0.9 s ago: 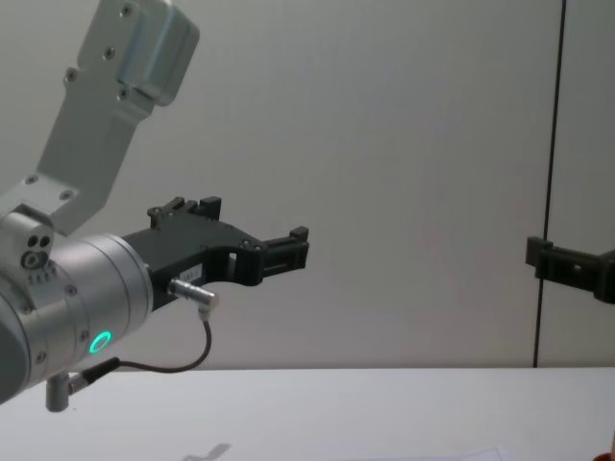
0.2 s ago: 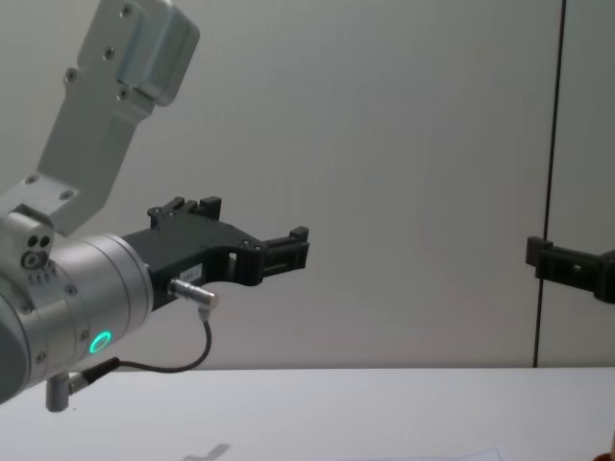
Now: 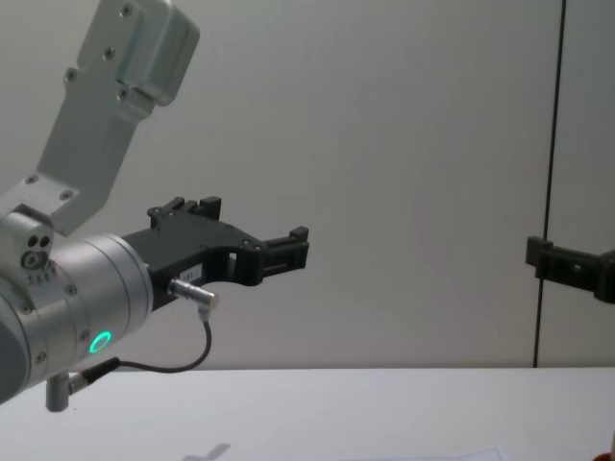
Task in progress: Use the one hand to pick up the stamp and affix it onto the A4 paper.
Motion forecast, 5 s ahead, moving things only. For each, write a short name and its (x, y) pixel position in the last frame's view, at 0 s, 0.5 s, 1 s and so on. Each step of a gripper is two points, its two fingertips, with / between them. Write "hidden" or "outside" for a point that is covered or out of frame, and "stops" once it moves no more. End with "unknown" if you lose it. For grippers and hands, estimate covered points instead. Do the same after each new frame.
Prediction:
wooden stamp: (613, 449) (613, 449) (613, 449) (613, 449) (613, 449) (613, 449) hidden hidden hidden (603, 356) (562, 366)
right gripper: (531, 251)/(613, 240) (537, 266)/(613, 255) (560, 316)/(613, 305) (570, 372)/(613, 361) (588, 420)/(613, 409) outside outside outside outside (596, 347)/(613, 343) (553, 357)/(577, 354)

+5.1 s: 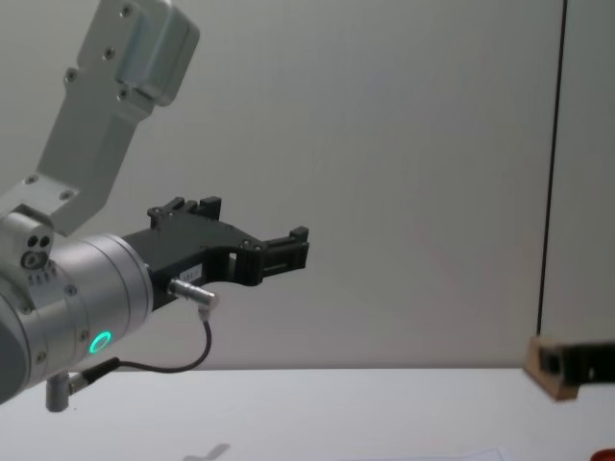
wooden stamp: (552, 369) (523, 441) (513, 455) (503, 459) (495, 449) (498, 395) (548, 372) (596, 395) (606, 422) (606, 446) (609, 450)
white printed paper: (423, 458) (423, 458) (423, 458) (420, 459) (409, 458) (385, 454) stops
right gripper: (543, 360)/(567, 356) (516, 437)/(540, 430) (505, 454)/(531, 449) (494, 459)/(522, 458) (487, 449)/(514, 445) (490, 389)/(514, 383) (540, 364)/(563, 357) (588, 387)/(608, 381) (600, 417)/(613, 411) (599, 441)/(613, 436) (599, 445)/(613, 441)

